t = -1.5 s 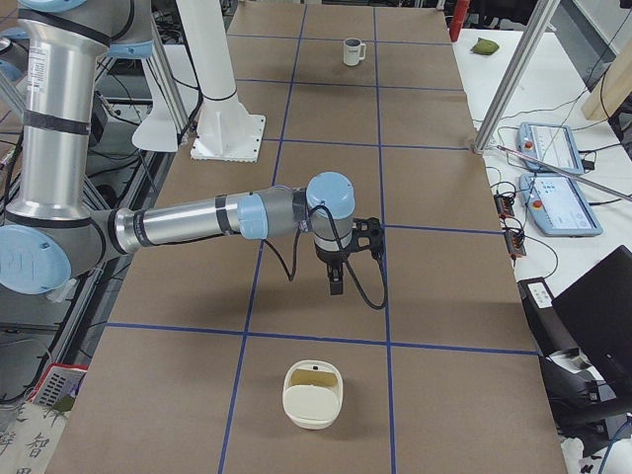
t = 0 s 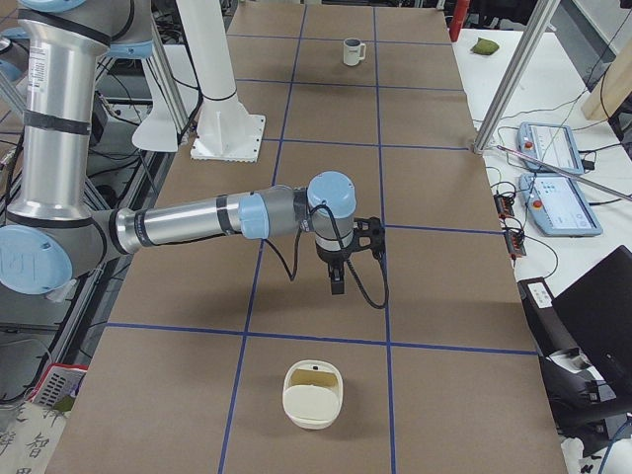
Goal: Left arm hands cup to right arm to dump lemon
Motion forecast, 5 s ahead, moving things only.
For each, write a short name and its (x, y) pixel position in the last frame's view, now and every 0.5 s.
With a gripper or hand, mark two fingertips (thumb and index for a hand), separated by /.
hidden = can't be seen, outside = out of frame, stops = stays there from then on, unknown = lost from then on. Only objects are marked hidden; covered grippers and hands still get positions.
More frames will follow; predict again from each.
robot's left gripper: outside outside outside outside/(354, 4) (358, 17)/(358, 25) (353, 32)/(354, 41) (351, 35)/(352, 45) (350, 41)/(350, 47) (352, 44)/(352, 44) (357, 36)/(357, 37) (360, 45)/(360, 46)
robot's right gripper: (334, 256)/(337, 289) (333, 259)/(336, 291) (332, 260)/(334, 293) (329, 262)/(331, 295) (327, 262)/(329, 295) (327, 261)/(329, 294) (328, 260)/(331, 293) (328, 260)/(331, 292) (328, 257)/(331, 290) (333, 247)/(337, 280) (344, 226)/(350, 258)

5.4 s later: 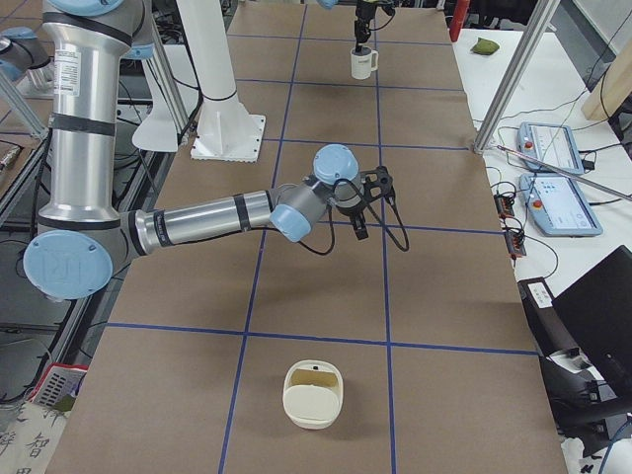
white mug: (362, 63) (366, 77) (372, 84) (373, 85) (373, 86) (367, 87) (361, 89) (356, 93) (350, 96) (346, 99) (343, 99)
robot's left gripper: (357, 54)/(358, 55) (360, 67)/(360, 68) (365, 74)/(365, 74) (368, 76)/(368, 76) (366, 76)/(366, 76) (361, 76)/(362, 76) (354, 79)/(354, 79) (345, 86)/(346, 87) (340, 89)/(341, 89) stops
robot's right gripper: (355, 202)/(364, 231) (375, 176)/(385, 202) (373, 151)/(384, 171) (365, 126)/(376, 144) (351, 114)/(361, 130) (341, 110)/(351, 125) (334, 106)/(344, 119) (331, 102)/(340, 114) (334, 101)/(343, 112) stops

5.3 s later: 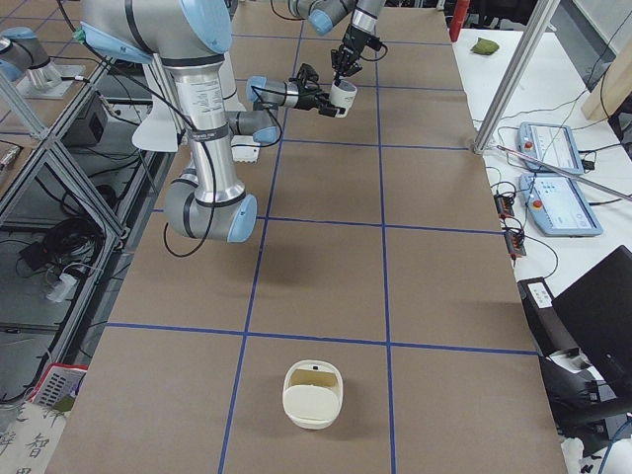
white mug: (342, 99) (341, 98) (340, 97) (340, 96) (341, 97) (353, 109) (362, 131) (366, 167) (357, 218) (343, 270) (333, 293)
yellow-green lemon: hidden hidden hidden hidden hidden hidden (362, 132) (365, 167) (355, 218) (342, 269) hidden
robot's left gripper: (335, 87)/(336, 88) (333, 87)/(334, 87) (333, 86)/(333, 86) (329, 83)/(336, 88) (331, 71)/(347, 82) (340, 64)/(358, 73) stops
robot's right gripper: (335, 99)/(345, 112) (335, 100)/(345, 112) (336, 100)/(345, 112) (337, 100)/(346, 111) (339, 100)/(347, 111) (353, 105)/(360, 119) (365, 129)/(369, 148) (368, 166)/(370, 186) (364, 203)/(364, 228) (348, 257)/(348, 287) (339, 278)/(337, 309)

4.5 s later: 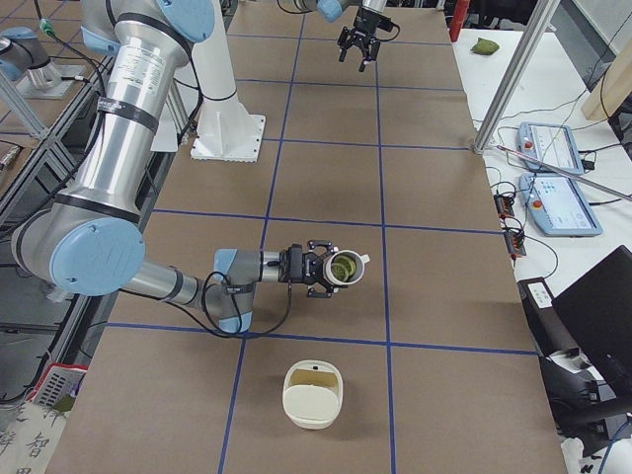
white mug: (344, 269) (333, 291) (323, 313) (313, 335) (309, 341) (307, 344) (309, 347) (313, 351) (316, 353) stops
human hand: outside outside outside outside outside outside outside outside (11, 370)/(22, 374) (50, 285)/(59, 291) (88, 200)/(96, 209)
robot's right gripper: (349, 254)/(349, 283) (340, 277)/(338, 308) (328, 297)/(324, 326) (321, 313)/(315, 337) (319, 321)/(311, 340) (318, 328)/(310, 340) (321, 334)/(312, 341) (329, 339)/(320, 343) (330, 342)/(321, 340) (333, 340)/(325, 335) (331, 341)/(323, 333)

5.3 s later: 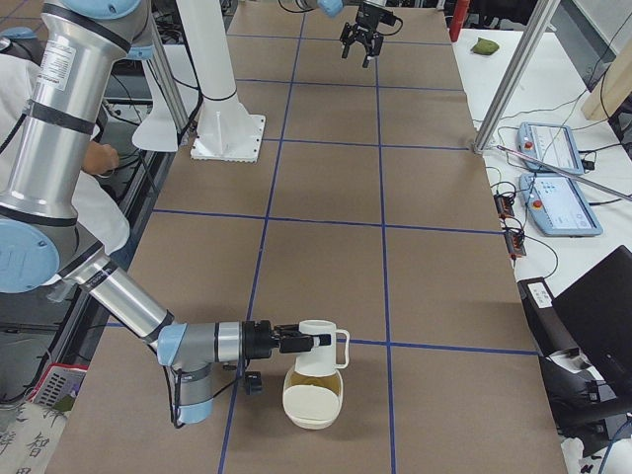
white mug: (319, 349) (339, 327) (357, 305) (375, 283) (381, 237) (381, 178) (379, 125) (374, 106) (372, 105) (371, 109) (370, 104)
robot's left gripper: (345, 61)/(364, 70) (346, 62)/(364, 71) (347, 62)/(366, 71) (348, 62)/(367, 70) (348, 61)/(367, 70) (350, 61)/(369, 70) (353, 62)/(372, 70) (356, 61)/(375, 69) (361, 59)/(379, 67) (367, 60)/(385, 67) (369, 66)/(386, 75)
robot's right gripper: (332, 339)/(324, 332) (349, 319)/(338, 320) (370, 288)/(358, 300) (381, 264)/(371, 287) (395, 231)/(387, 257) (401, 165)/(397, 190) (378, 114)/(378, 138) (370, 100)/(373, 122) (370, 108)/(373, 126) (369, 113)/(374, 127) (367, 108)/(373, 120)

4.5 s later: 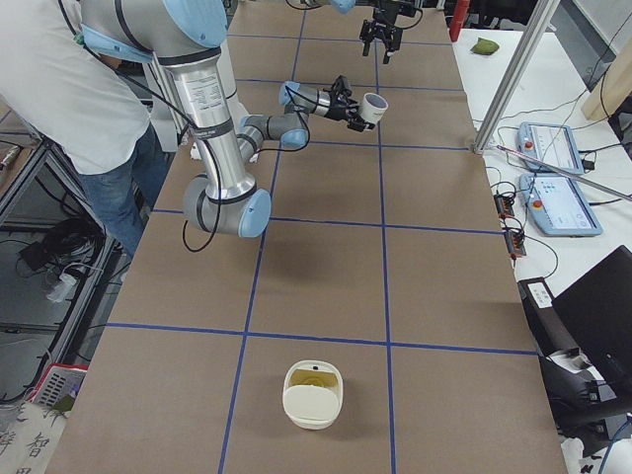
white mug: (371, 110) (370, 105) (369, 100) (367, 98) (365, 97) (363, 96) (363, 95) (363, 94) (365, 92) (368, 90) (374, 84)
robot's left gripper: (366, 60)/(385, 67) (369, 65)/(386, 74) (359, 75)/(374, 86) (354, 78)/(367, 88) (353, 79)/(365, 88) (354, 81)/(363, 88) (354, 82)/(362, 88) (356, 84)/(357, 85) (355, 84)/(356, 84) (356, 83)/(356, 84) (369, 74)/(369, 74)
robot's right gripper: (369, 114)/(374, 128) (367, 109)/(373, 121) (366, 103)/(372, 115) (367, 103)/(372, 114) (364, 100)/(369, 112) (363, 99)/(368, 111) (362, 99)/(367, 110) (362, 99)/(367, 110) (360, 99)/(365, 112) (358, 97)/(364, 110) (355, 94)/(360, 107)

